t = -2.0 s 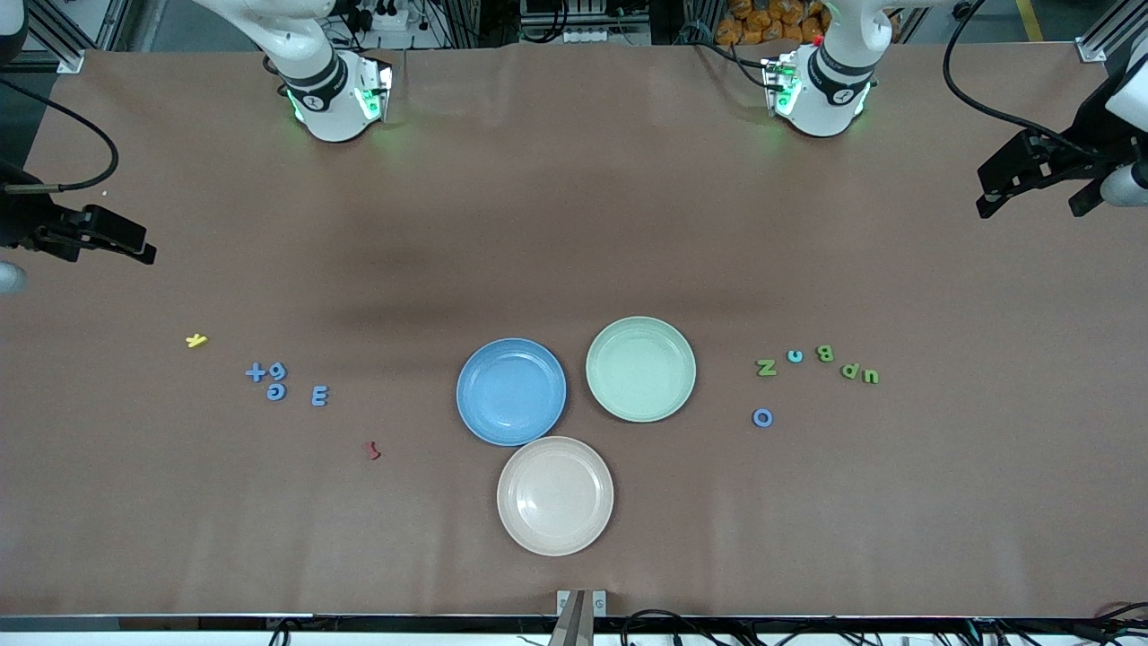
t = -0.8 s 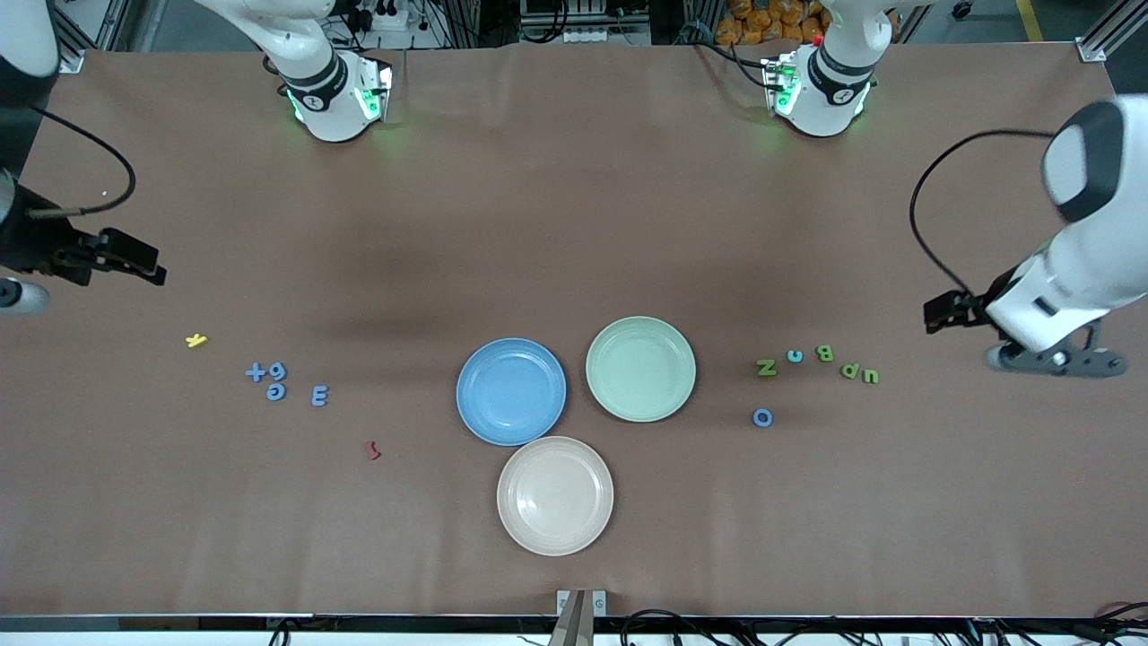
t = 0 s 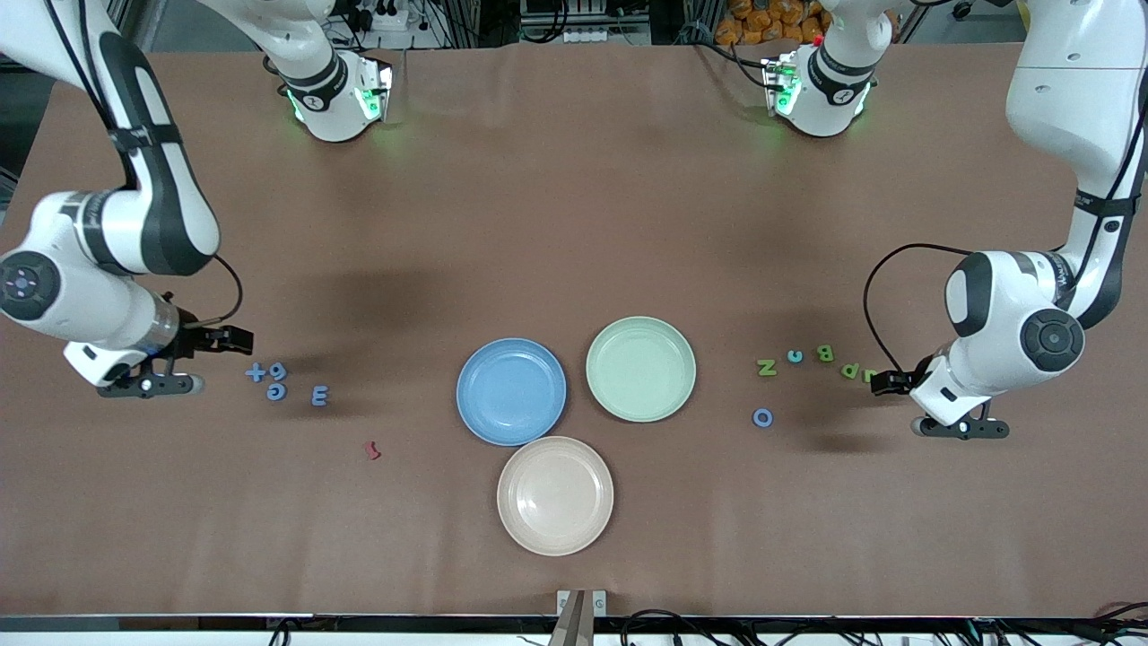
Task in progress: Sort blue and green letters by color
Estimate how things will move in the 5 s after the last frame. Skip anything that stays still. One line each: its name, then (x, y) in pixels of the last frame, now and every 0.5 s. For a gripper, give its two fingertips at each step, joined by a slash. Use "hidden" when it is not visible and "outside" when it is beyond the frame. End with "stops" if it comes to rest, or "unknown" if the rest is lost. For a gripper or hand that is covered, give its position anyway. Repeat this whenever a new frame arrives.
green letter u: (870, 377) hidden hidden hidden hidden hidden hidden hidden hidden hidden (646, 366)
robot's left gripper: (878, 392)/(926, 394) (874, 385)/(917, 383) (870, 377)/(907, 376) (863, 379)/(900, 378) (863, 380)/(892, 380) (870, 382)/(883, 382) (875, 390)/(890, 391) (799, 385)/(814, 388) (678, 361)/(692, 362) (646, 370)/(671, 371) (761, 407)/(814, 417)
robot's right gripper: (194, 351)/(248, 349) (226, 375)/(275, 361) (241, 380)/(283, 356) (225, 382)/(264, 353) (234, 385)/(271, 354) (238, 384)/(270, 358) (251, 382)/(264, 371) (258, 385)/(271, 374) (305, 381)/(318, 371) (382, 362)/(398, 358) (461, 364)/(476, 367)

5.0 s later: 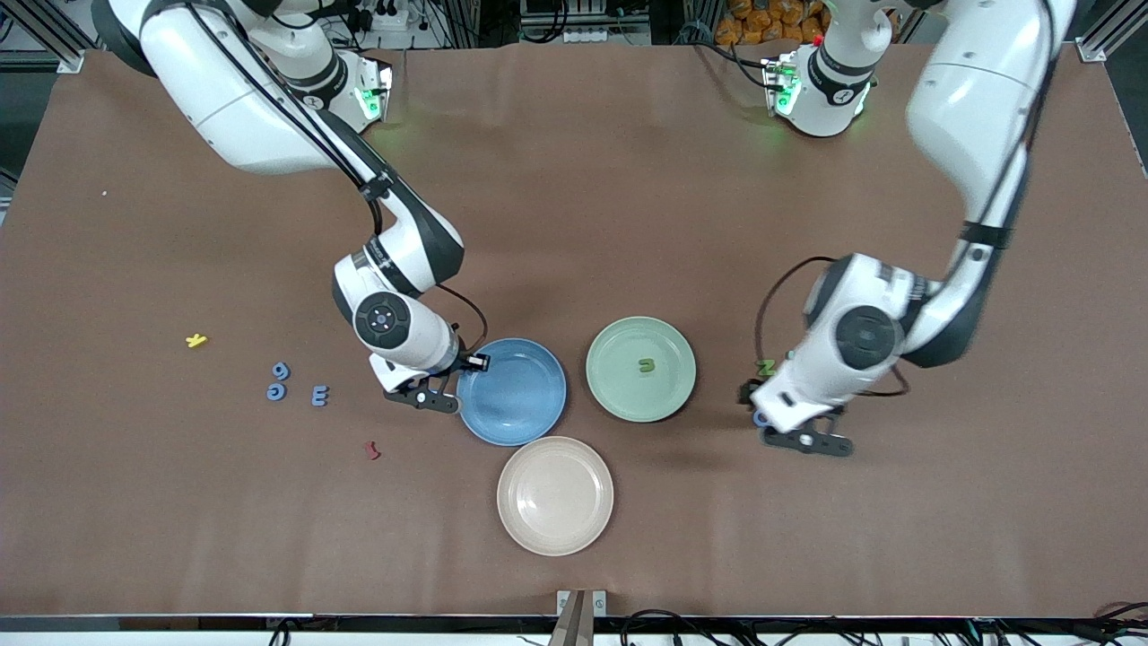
blue letter E: (319, 395) (319, 395) (319, 395) (319, 395) (319, 395) hidden hidden (328, 395) (353, 393) (409, 391) (477, 396)
green letter P: hidden hidden (850, 371) (847, 370) (847, 370) (847, 370) (847, 370) hidden hidden hidden (624, 370)
robot's left gripper: (747, 407)/(799, 414) (826, 386)/(872, 404) (838, 368)/(883, 387) (838, 364)/(879, 382) (840, 365)/(877, 381) (841, 366)/(874, 381) (843, 369)/(865, 379) (853, 383)/(867, 389) (818, 389)/(834, 394) (658, 350)/(673, 350) (639, 364)/(671, 362)
robot's right gripper: (457, 363)/(473, 366) (476, 371)/(496, 380) (448, 377)/(489, 396) (326, 402)/(373, 407) (266, 415)/(314, 411) (293, 401)/(339, 398) (300, 396)/(345, 394) (318, 396)/(334, 395) (349, 392)/(363, 392) (407, 387)/(419, 390) (478, 385)/(488, 393)

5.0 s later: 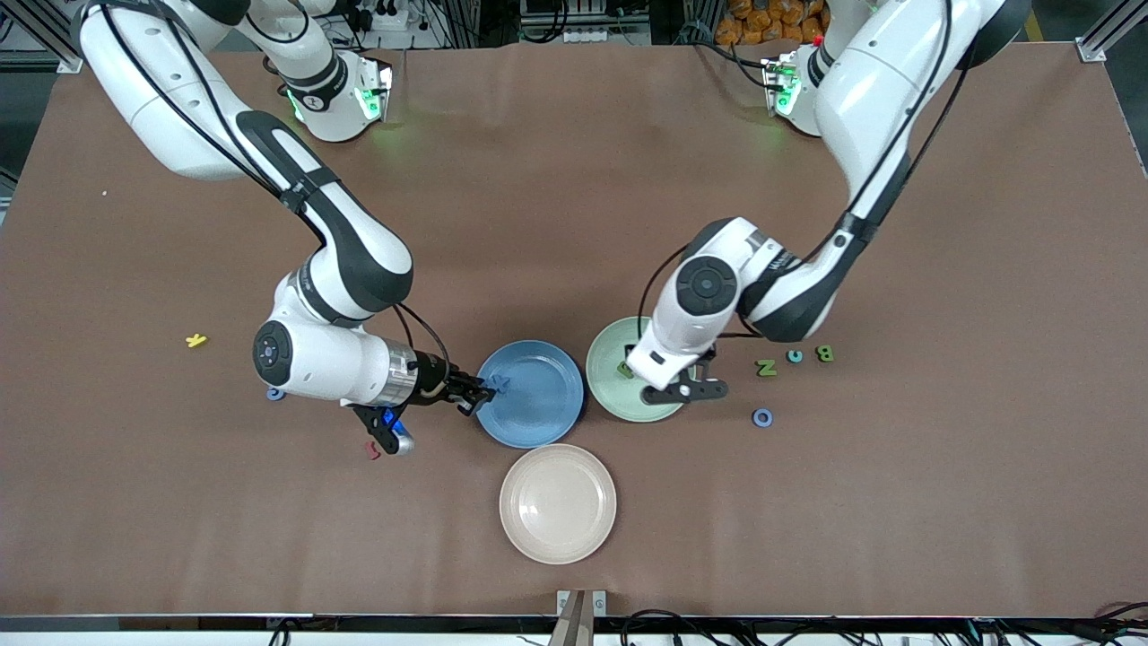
round blue letter G: (276, 391) (276, 391) hidden hidden hidden hidden hidden hidden hidden (396, 380) (444, 377)
green letter B: (825, 353) (825, 353) (825, 353) (825, 353) hidden hidden hidden hidden hidden hidden (646, 352)
robot's left gripper: (642, 368)/(678, 365) (779, 389)/(834, 390) (828, 377)/(876, 372) (827, 368)/(871, 359) (816, 363)/(858, 355) (813, 359)/(847, 352) (817, 359)/(835, 356) (822, 370)/(835, 368) (719, 353)/(733, 351) (644, 348)/(661, 343) (653, 369)/(700, 360)
robot's right gripper: (483, 385)/(492, 393) (479, 383)/(497, 407) (373, 388)/(413, 406) (274, 400)/(321, 404) (251, 404)/(297, 400) (258, 402)/(304, 396) (253, 400)/(298, 394) (269, 399)/(286, 396) (295, 393)/(312, 392) (364, 385)/(380, 388) (433, 374)/(448, 381)

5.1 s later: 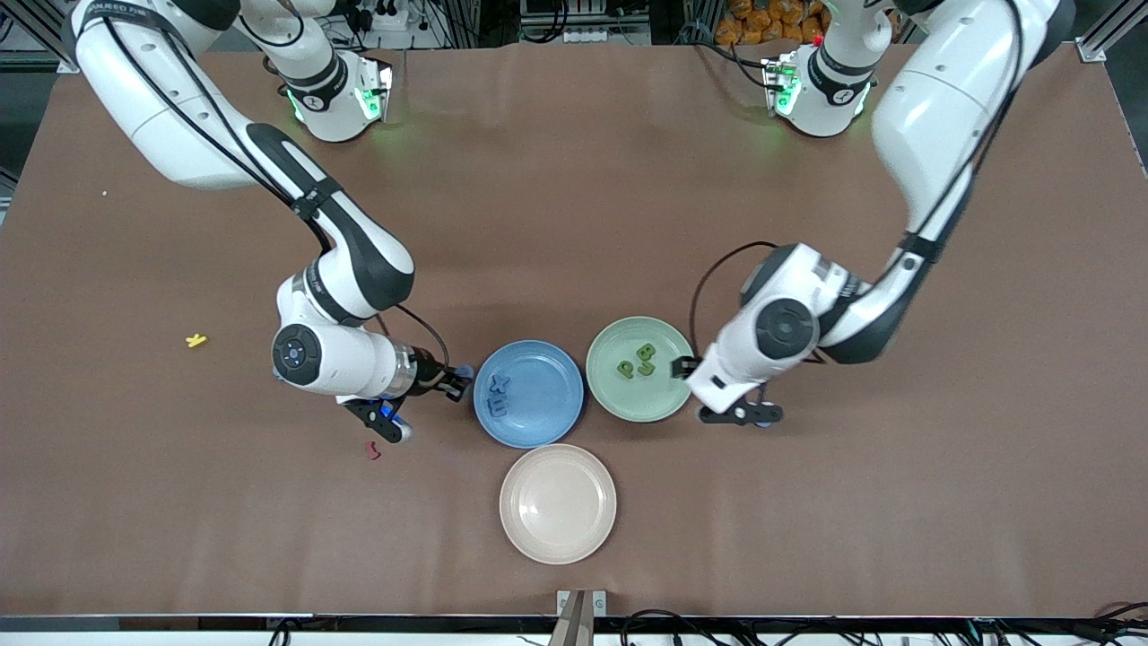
round blue letter G: (465, 375) (502, 393) (509, 397) stops
robot's left gripper: (684, 375)/(733, 374) (741, 374)/(787, 379) (742, 370)/(782, 363) (750, 372)/(789, 366) (748, 368)/(783, 363) (748, 368)/(780, 364) (753, 368)/(769, 366) (734, 374)/(751, 372) (666, 363)/(684, 360) (661, 388)/(712, 384) (754, 395)/(818, 386)
robot's right gripper: (456, 374)/(469, 383) (499, 382)/(508, 397) (467, 378)/(490, 415) (369, 381)/(406, 404) (323, 356)/(369, 368) (277, 361)/(324, 356) (262, 382)/(307, 359) (251, 387)/(293, 361) (259, 389)/(299, 362) (276, 383)/(289, 374) (294, 383)/(306, 376)

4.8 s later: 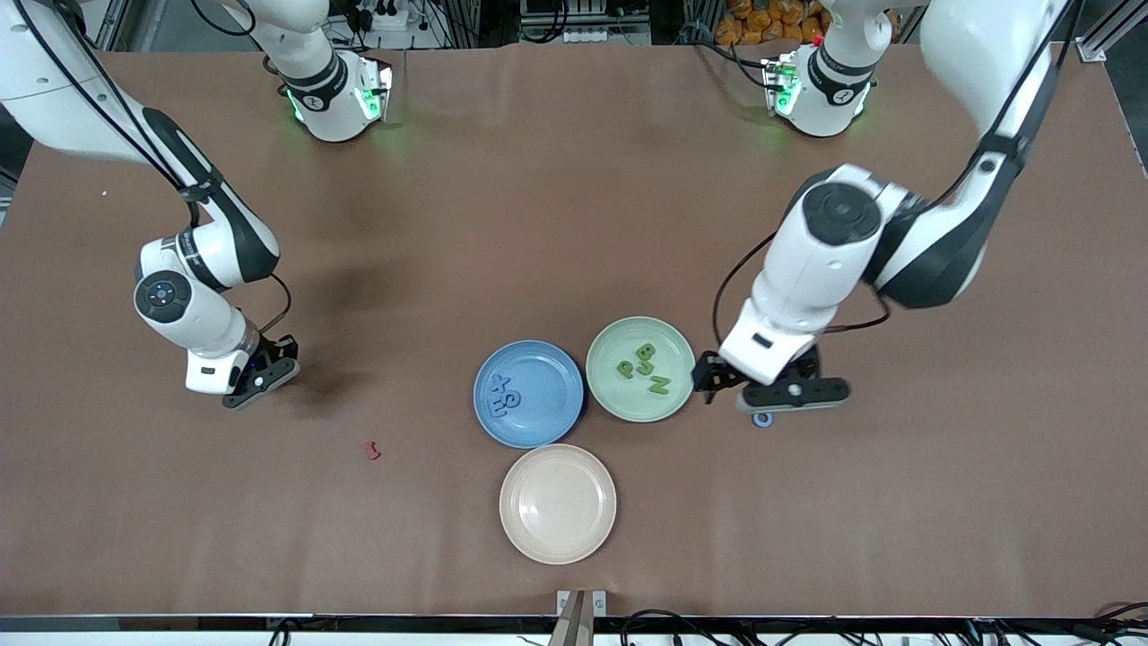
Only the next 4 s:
robot's left gripper: (705, 399)/(764, 394) (807, 389)/(874, 376) (943, 328)/(1017, 322) (976, 312)/(1048, 305) (986, 307)/(1059, 298) (989, 299)/(1062, 290) (995, 295)/(1068, 286) (995, 291)/(1068, 282) (981, 279)/(1054, 270)
robot's right gripper: (277, 382)/(288, 374) (336, 378)/(349, 373) (428, 370)/(440, 370) (492, 377)/(505, 382) (471, 381)/(509, 400) (361, 386)/(409, 394) (287, 354)/(339, 352) (228, 316)/(285, 312) (160, 281)/(227, 277)

